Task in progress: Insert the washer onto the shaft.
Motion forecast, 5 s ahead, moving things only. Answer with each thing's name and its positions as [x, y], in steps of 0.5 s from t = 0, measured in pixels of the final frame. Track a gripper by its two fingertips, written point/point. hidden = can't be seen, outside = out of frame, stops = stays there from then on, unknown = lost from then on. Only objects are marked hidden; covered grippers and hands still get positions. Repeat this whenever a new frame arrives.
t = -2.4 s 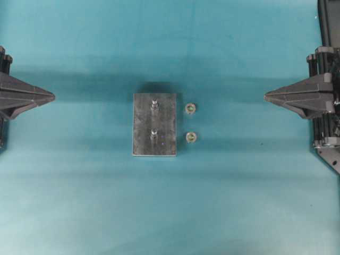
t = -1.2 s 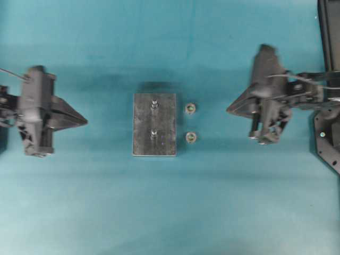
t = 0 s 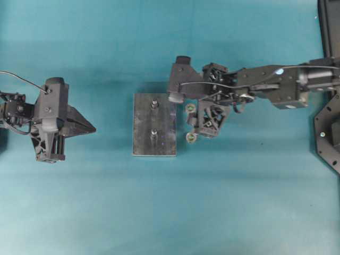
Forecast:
metal washer: [190, 108] [190, 108] [190, 108] [177, 106] [164, 103] [154, 101] [154, 102] [154, 103] stops
left gripper: [96, 129]/[96, 131] [97, 130]/[97, 131] [100, 131]/[100, 133] [100, 132]/[100, 134] [100, 133]/[100, 134] [100, 133]/[100, 135] stops
right gripper: [190, 98]/[189, 120] [190, 99]/[189, 119] [190, 104]/[189, 113] [177, 101]/[177, 110] [165, 98]/[164, 107] [154, 96]/[153, 106] [154, 96]/[152, 109] [154, 95]/[151, 111] [153, 97]/[149, 117] [153, 97]/[151, 111] [154, 100]/[152, 111]

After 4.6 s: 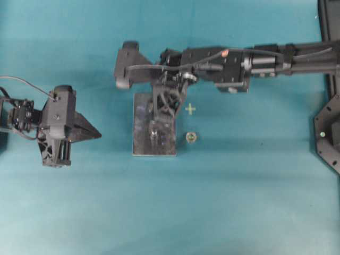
metal washer: [191, 137] [191, 137] [191, 137] [191, 137] [191, 137] [191, 137] [189, 137] [175, 136] [166, 135] [158, 134] hidden
right gripper: [154, 96]/[151, 109] [154, 100]/[152, 112] [173, 104]/[170, 123] [188, 125]/[185, 144] [191, 128]/[189, 146] [191, 131]/[189, 144] [189, 132]/[187, 142] [177, 132]/[175, 141] [168, 130]/[166, 140] [158, 129]/[156, 139] [154, 128]/[152, 139]

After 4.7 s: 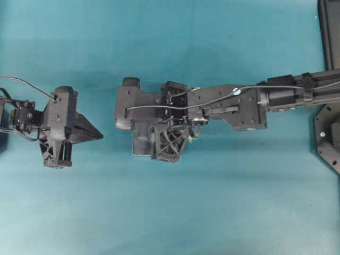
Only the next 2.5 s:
left gripper: [103, 137]/[103, 138] [103, 137]/[103, 138] [103, 137]/[103, 138] [103, 137]/[103, 138] [103, 137]/[103, 139] [96, 132]/[96, 134]
right gripper: [155, 129]/[152, 138] [153, 128]/[151, 140] [152, 127]/[149, 143] [152, 127]/[149, 144] [153, 127]/[150, 144] [159, 122]/[156, 140]

